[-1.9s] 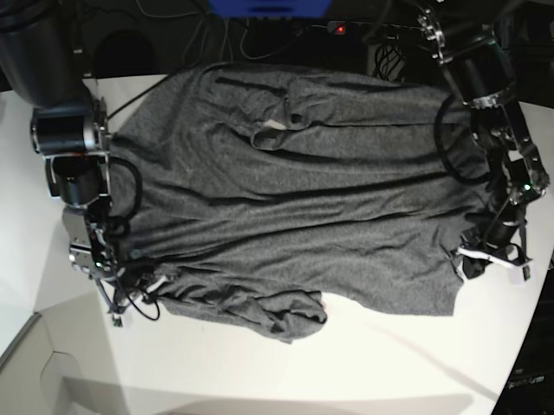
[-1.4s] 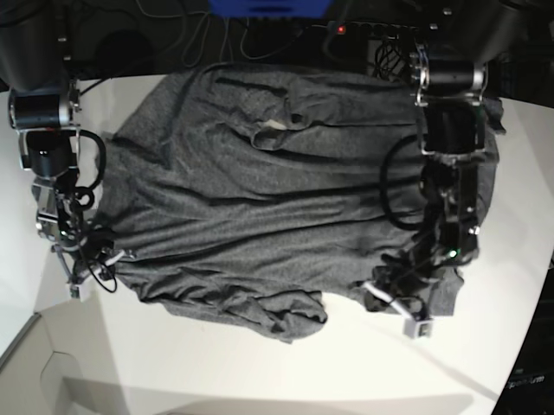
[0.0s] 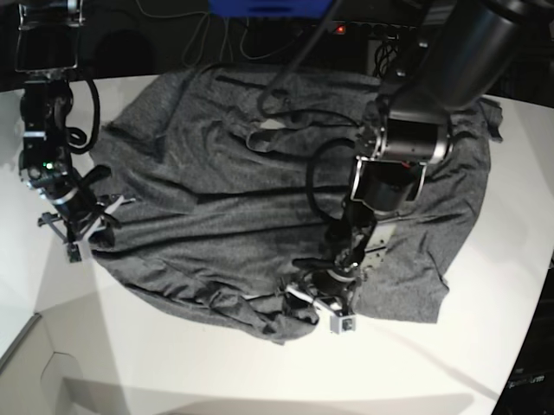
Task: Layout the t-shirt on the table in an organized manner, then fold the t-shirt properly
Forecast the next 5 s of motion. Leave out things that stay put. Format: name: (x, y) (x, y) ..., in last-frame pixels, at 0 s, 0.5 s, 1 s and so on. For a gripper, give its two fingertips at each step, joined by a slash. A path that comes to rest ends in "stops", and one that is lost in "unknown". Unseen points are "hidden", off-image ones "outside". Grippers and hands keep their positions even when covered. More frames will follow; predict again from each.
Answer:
grey long-sleeved t-shirt: (289, 190) (293, 192) (293, 192) (293, 192) (293, 192) (293, 188) (302, 184) (306, 181) stops
robot's left gripper: (314, 306)/(286, 310) (364, 290)/(338, 296) (356, 290)/(327, 291) (334, 312)/(307, 318) (351, 308)/(323, 316) (377, 333)/(347, 340) (384, 311)/(354, 317) (340, 319)/(311, 327) (334, 298)/(306, 305) (336, 298)/(312, 300) (408, 305)/(395, 308)
robot's right gripper: (111, 244)/(110, 244) (114, 238)/(113, 239) (120, 241)/(119, 241) (121, 230)/(120, 231) (121, 234)/(120, 235) (191, 300)/(190, 300) (217, 254)/(216, 254) (216, 210)/(214, 211) (165, 237)/(164, 237) (165, 250)/(164, 251) (189, 306)/(188, 306)

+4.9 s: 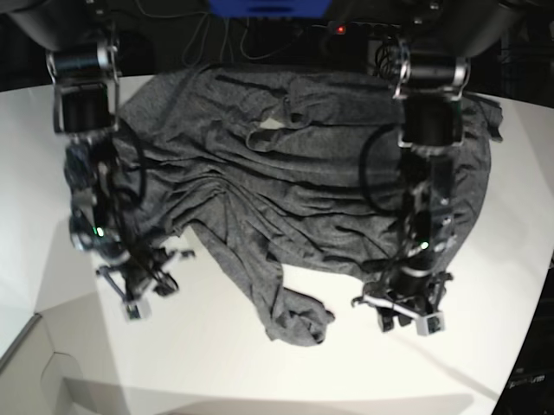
robot's left gripper: (398, 322)/(382, 326) (466, 245)/(454, 250) (444, 283)/(431, 286) (378, 309)/(353, 316) (318, 292)/(289, 293) (299, 288)/(271, 284) (304, 278)/(286, 275) (310, 322)/(308, 322) (366, 325)/(365, 326) (333, 242)/(332, 243) (305, 220)/(286, 220)
robot's right gripper: (174, 290)/(173, 290) (243, 299)/(242, 299) (296, 252)/(295, 252) (247, 266)/(246, 267) (168, 269)/(167, 269) (169, 262)/(167, 262) (167, 261)/(165, 261) (165, 260)/(164, 260) (162, 247)/(161, 247) stops

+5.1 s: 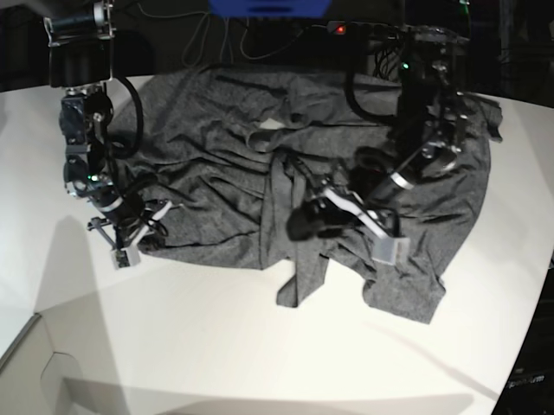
grey long-sleeved t-shirt: (305, 176) (305, 176) (305, 176) (305, 176) (305, 176) (306, 180) (306, 184) (306, 186) (306, 186) (302, 187) (294, 190)
robot's left gripper: (318, 235)/(294, 235) (292, 309)/(266, 312) (307, 298)/(280, 296) (313, 291)/(286, 290) (322, 294)/(318, 295) (412, 369)/(409, 370) (475, 378)/(473, 380) (466, 335)/(463, 337) (476, 327)/(453, 344) (444, 231)/(422, 247) (449, 225)/(428, 240)
robot's right gripper: (162, 244)/(161, 244) (161, 233)/(160, 234) (161, 234)/(160, 234) (162, 234)/(160, 234) (162, 230)/(161, 230) (147, 230)/(146, 230) (153, 231)/(152, 231) (168, 262)/(149, 266) (197, 258)/(179, 263) (170, 261)/(152, 265) (110, 265)/(91, 262)

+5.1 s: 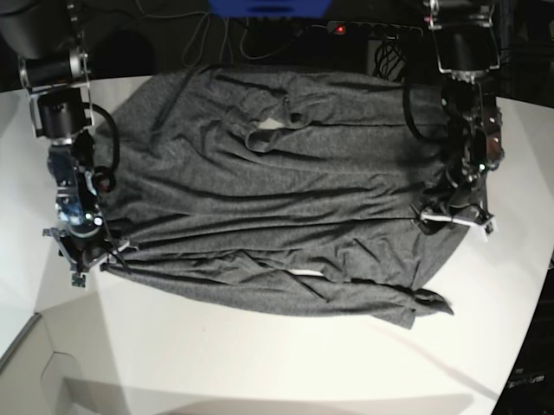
robot's left gripper: (446, 217)/(424, 232) (425, 260)/(403, 276) (478, 242)/(457, 258) (473, 240)/(451, 256) (473, 237)/(451, 252) (471, 236)/(449, 251) (469, 276)/(445, 291) (445, 276)/(421, 289) (463, 293)/(438, 304) (451, 329)/(424, 339) (447, 220)/(421, 230)
robot's right gripper: (106, 265)/(87, 262) (128, 278)/(108, 274) (146, 285)/(127, 283) (233, 310)/(215, 312) (203, 296)/(184, 295) (156, 303)/(137, 300) (163, 310)/(144, 309) (169, 259)/(149, 258) (145, 257)/(127, 255) (149, 279)/(129, 278) (148, 215)/(128, 216)

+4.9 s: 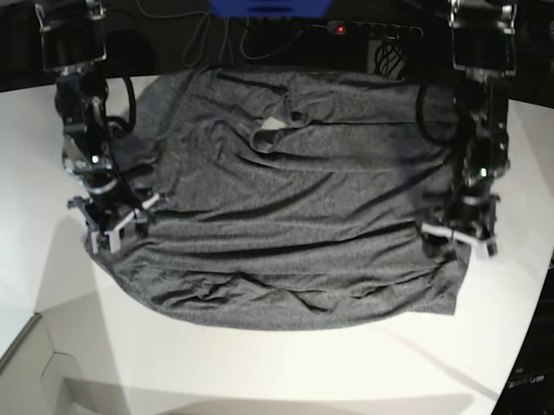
grey long-sleeved t-shirt: (288, 197) (288, 202) (288, 207) stops
robot's left gripper: (452, 242)/(426, 252) (457, 224)/(433, 237) (456, 249)/(432, 263) (465, 238)/(439, 250) (511, 148)/(487, 162) (507, 117)/(485, 131) (492, 129)/(469, 143) (486, 139)/(475, 146) (479, 137)/(479, 137) (475, 129)/(474, 130) (477, 138)/(476, 138)
robot's right gripper: (147, 231)/(126, 232) (144, 216)/(125, 215) (129, 243)/(110, 241) (110, 228)/(90, 226) (118, 179)/(99, 176) (127, 152)/(108, 149) (129, 137)/(110, 134) (145, 129)/(125, 129) (166, 122)/(145, 122) (179, 126)/(159, 127) (167, 131)/(166, 131)

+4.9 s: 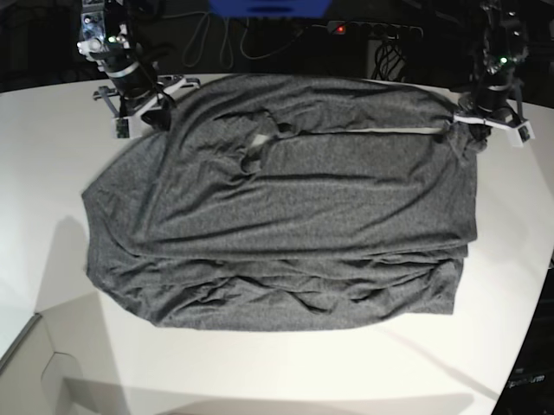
grey long-sleeved t-shirt: (285, 207) (283, 214) (282, 220) (283, 226) (284, 230) stops
robot's left gripper: (477, 138)/(476, 138) (497, 145)/(496, 146) (503, 145)/(502, 146) (493, 151)/(492, 152) (478, 168)/(477, 169) (479, 174)/(478, 175) (477, 172)/(471, 178) (483, 141)/(461, 159) (481, 142)/(460, 161) (470, 145)/(456, 156) (466, 146)/(453, 156)
robot's right gripper: (167, 125)/(166, 125) (136, 149)/(135, 149) (122, 166)/(121, 166) (142, 199)/(142, 199) (139, 226)/(138, 226) (138, 240)/(137, 239) (138, 241)/(137, 241) (139, 233)/(138, 233) (140, 223)/(139, 223) stops

